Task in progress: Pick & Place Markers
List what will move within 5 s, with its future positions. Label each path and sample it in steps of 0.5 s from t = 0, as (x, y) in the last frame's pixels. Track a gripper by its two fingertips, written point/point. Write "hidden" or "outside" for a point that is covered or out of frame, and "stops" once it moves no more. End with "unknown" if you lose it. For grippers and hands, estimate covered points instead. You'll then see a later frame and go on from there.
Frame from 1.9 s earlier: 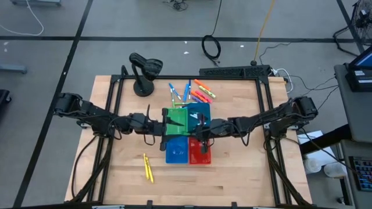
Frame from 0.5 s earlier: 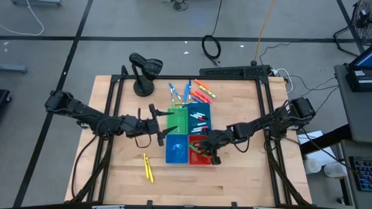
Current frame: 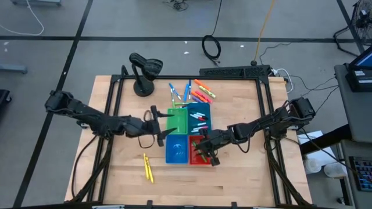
yellow marker: (150, 170) (151, 170) (151, 169) (152, 168) (153, 166) (152, 163) (145, 159) (144, 157) (145, 157) (146, 156) (151, 151)
yellow marker: (146, 166) (146, 166) (146, 166) hidden hidden hidden (154, 160) (155, 160) (157, 160) stops
robot's left gripper: (175, 117)/(177, 129) (154, 150)/(152, 161) (154, 173)/(151, 179) (155, 163)/(154, 167) (153, 163)/(153, 167) (156, 160)/(155, 168) (152, 155)/(151, 161) (141, 154)/(139, 160) (144, 151)/(142, 158) (143, 155)/(143, 157) (142, 155)/(142, 156)

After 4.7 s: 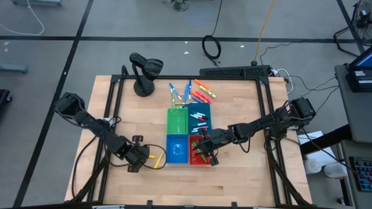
yellow marker: (146, 156) (153, 149) (160, 142) (167, 135) (173, 139) (174, 144) (175, 144) (177, 145) (186, 150) (195, 156) (199, 154)
robot's left gripper: (142, 156)/(142, 157) (145, 154)/(144, 155) (159, 140)/(159, 142) (170, 134)/(170, 135) (176, 139)/(176, 140) (175, 143)/(174, 144) (175, 142)/(174, 144) (175, 128)/(175, 141) (168, 124)/(169, 136) stops
robot's right gripper: (193, 155)/(192, 152) (193, 155)/(192, 151) (190, 145)/(190, 141) (184, 142)/(184, 134) (177, 147)/(175, 136) (173, 151)/(171, 145) (171, 146)/(171, 145) (177, 147)/(176, 146) (196, 161)/(195, 160) (197, 158)/(196, 155) (195, 160)/(193, 155)

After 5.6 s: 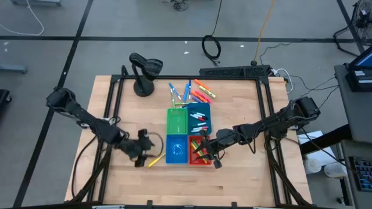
yellow marker: (157, 160) (157, 160) (156, 159) (152, 151) (150, 143) (161, 145) (172, 147) (180, 147) (185, 146) (190, 144) (196, 147)
robot's left gripper: (155, 147)/(154, 156) (156, 157)/(156, 166) (150, 156)/(151, 161) (136, 149)/(136, 151) (150, 142)/(150, 143) (169, 149)/(168, 150) (175, 147)/(175, 148) (180, 146)/(179, 148) (185, 149)/(184, 150) (186, 133)/(186, 139) (175, 118)/(178, 130)
robot's right gripper: (195, 159)/(193, 155) (194, 157)/(192, 153) (194, 157)/(192, 153) (194, 157)/(192, 153) (193, 154)/(191, 150) (188, 147)/(186, 141) (184, 154)/(181, 143) (178, 156)/(175, 147) (177, 152)/(177, 151) (178, 144)/(178, 144) (191, 151)/(191, 151)

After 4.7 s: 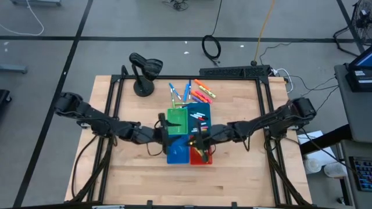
yellow marker: (192, 144) (197, 148) (199, 149) stops
robot's left gripper: (182, 125)/(183, 135) (173, 114)/(176, 125) (172, 113)/(176, 123) (171, 114)/(175, 124) (175, 116)/(176, 126) (163, 91)/(165, 100) (160, 84)/(164, 97) (157, 78)/(162, 90) (156, 76)/(162, 88) (157, 77)/(162, 89) (161, 85)/(165, 95)
robot's right gripper: (183, 145)/(183, 145) (192, 151)/(192, 151) (194, 152)/(193, 150) (192, 153)/(191, 148) (192, 146)/(191, 141) (199, 97)/(202, 92) (205, 87)/(209, 81) (209, 97)/(212, 92) (210, 98)/(212, 94) (212, 98)/(213, 97) (207, 94)/(208, 92)

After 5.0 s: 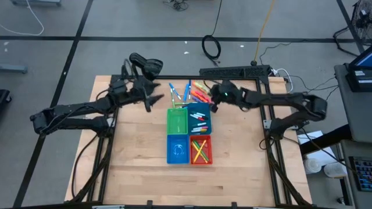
light green highlighter: (203, 88) (197, 104) (195, 111) (190, 111) (179, 124) (175, 147) (178, 152) stops
robot's left gripper: (161, 85)/(165, 95) (180, 101)/(180, 114) (200, 109)/(199, 121) (199, 110)/(199, 112) (182, 127)/(182, 130) (179, 147)/(180, 150) (179, 150)/(178, 158) (176, 132)/(176, 141) (175, 103)/(176, 112) (170, 79)/(172, 88) (169, 77)/(171, 86)
robot's right gripper: (207, 94)/(208, 92) (200, 112)/(200, 109) (197, 114)/(198, 112) (197, 115)/(198, 112) (198, 116)/(199, 108) (198, 115)/(199, 108) (198, 115)/(199, 109) (198, 113)/(199, 106) (201, 98)/(204, 93) (198, 92)/(201, 88) (195, 91)/(197, 87)

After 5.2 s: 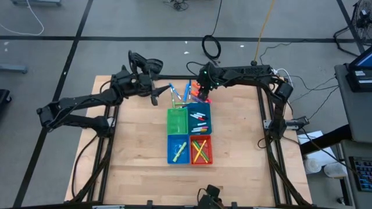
pink highlighter: (203, 96) (203, 96) (206, 95) (208, 97) (208, 98) (200, 92) (186, 84) (179, 78) (176, 79) (173, 89) (171, 93)
orange highlighter: (199, 96) (199, 96) (200, 95) (202, 97) (203, 101) stops
purple marker: (199, 101) (199, 101) (200, 99) (200, 98) hidden (205, 106) stops
light green pen: (173, 98) (173, 98) (173, 98) (171, 98) (166, 98) (160, 99) (157, 99) (155, 99) stops
robot's left gripper: (169, 77)/(171, 85) (169, 77)/(171, 85) (169, 78)/(171, 86) (169, 78)/(171, 87) (169, 78)/(171, 87) (169, 79)/(171, 87) (175, 83)/(176, 91) (169, 74)/(173, 81) (174, 81)/(176, 89) (175, 82)/(177, 90) (177, 91)/(178, 95)
robot's right gripper: (198, 91)/(200, 87) (199, 94)/(200, 90) (202, 94)/(203, 92) (205, 99)/(206, 98) (202, 99)/(203, 98) (196, 92)/(196, 91) (177, 84)/(178, 82) (175, 79)/(175, 77) (172, 78)/(173, 76) (168, 88)/(169, 86) (167, 94)/(167, 91)

